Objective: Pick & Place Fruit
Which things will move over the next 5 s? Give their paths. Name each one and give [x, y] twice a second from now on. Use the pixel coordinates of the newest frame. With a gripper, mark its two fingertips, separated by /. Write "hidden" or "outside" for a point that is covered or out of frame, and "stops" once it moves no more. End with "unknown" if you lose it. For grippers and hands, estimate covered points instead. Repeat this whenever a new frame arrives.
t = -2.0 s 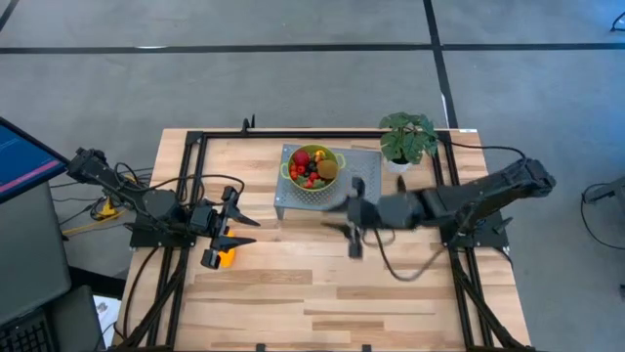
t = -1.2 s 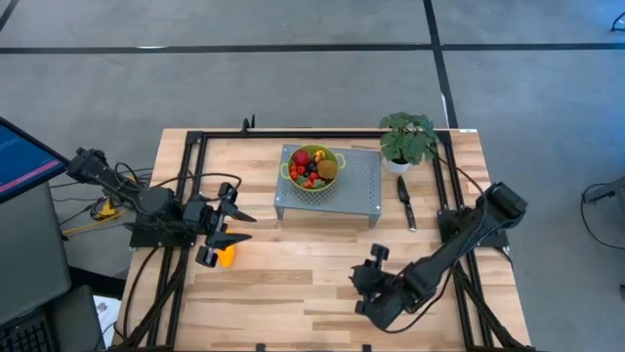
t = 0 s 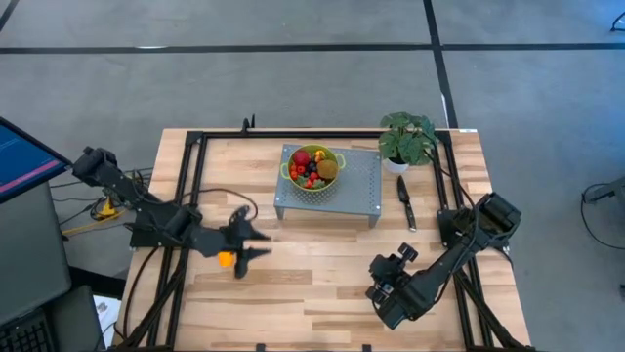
yellow-orange mango: [226, 247] hidden [226, 247] [226, 247] [226, 247] [226, 247] [226, 247] [226, 247] [226, 247] [233, 248] [264, 264]
robot's left gripper: [271, 237]/[273, 247] [257, 254]/[251, 266] [245, 250]/[234, 266] [230, 242]/[218, 258] [229, 240]/[215, 257] [233, 242]/[215, 249] [239, 248]/[221, 254] [239, 252]/[221, 258] [235, 252]/[223, 257] [241, 254]/[228, 259] [279, 272]/[269, 282]

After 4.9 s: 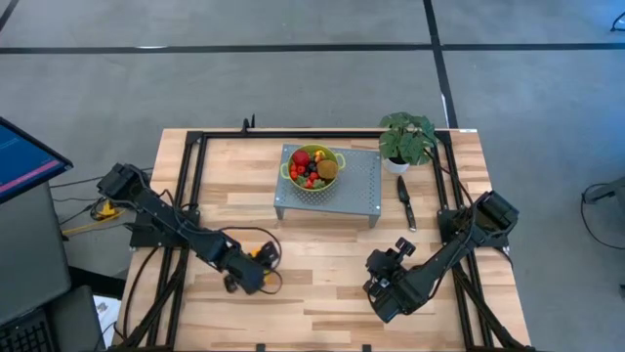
yellow-orange mango: [258, 266] [288, 255] [291, 163] [297, 168] [302, 172] [305, 173] stops
robot's left gripper: [270, 268]/[259, 276] [301, 253]/[298, 269] [297, 155]/[303, 173] [319, 158]/[323, 174] [318, 158]/[322, 171] [317, 172]/[317, 182] [320, 168]/[321, 181] [321, 169]/[323, 183] [320, 163]/[323, 181] [321, 169]/[325, 189] [318, 175]/[323, 196]

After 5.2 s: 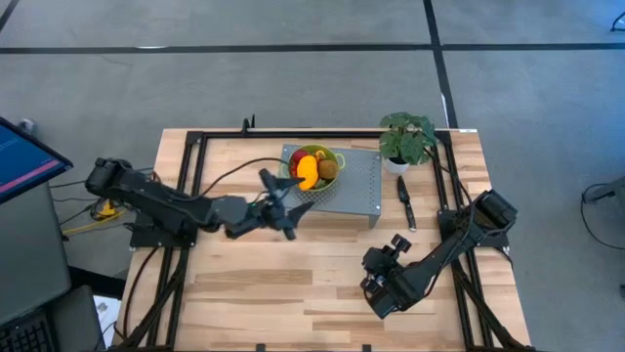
robot's left gripper: [308, 178]/[315, 200] [278, 208]/[278, 231] [256, 210]/[254, 232] stops
robot's right gripper: [370, 255]/[374, 249] [394, 247]/[397, 244] [415, 244]/[415, 243] [413, 243]/[414, 243] [407, 227]/[411, 225] [402, 219]/[414, 216] [399, 217]/[412, 215] [403, 224]/[417, 223] [405, 227]/[417, 225] [404, 224]/[414, 222] [407, 225]/[411, 224]

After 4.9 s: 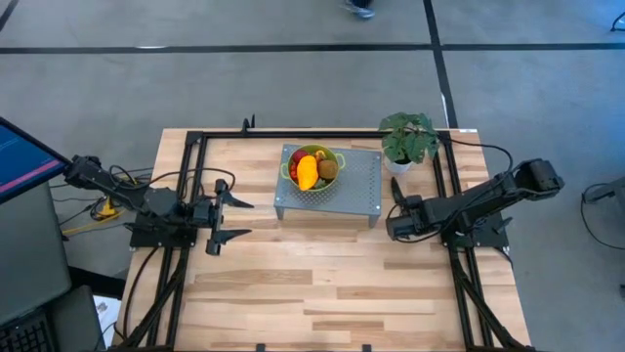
black knife: [402, 203] [403, 203] [410, 201] [411, 197] [388, 184] [370, 170] [364, 172] [358, 174] [357, 186] stops
robot's right gripper: [407, 225]/[411, 224] [406, 226]/[411, 225] [413, 225]/[418, 224] [417, 225]/[423, 224] [393, 212]/[398, 210] [375, 194]/[380, 193] [365, 194]/[370, 193] [363, 200]/[369, 198] [359, 196]/[372, 192] [364, 204]/[369, 201] [366, 222]/[366, 222]

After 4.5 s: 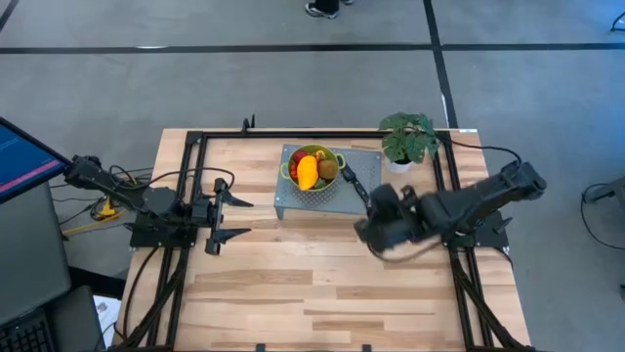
robot's left gripper: [254, 207]/[252, 229] [254, 206]/[252, 229] [254, 206]/[251, 228] [254, 206]/[251, 229] [244, 199]/[243, 220] [238, 198]/[239, 217] [243, 212]/[240, 230] [246, 216]/[244, 234] stops
robot's right gripper: [364, 204]/[369, 201] [366, 222]/[366, 222] [363, 220]/[363, 220] [372, 212]/[372, 212] [378, 206]/[378, 206] [383, 207]/[383, 207] stops

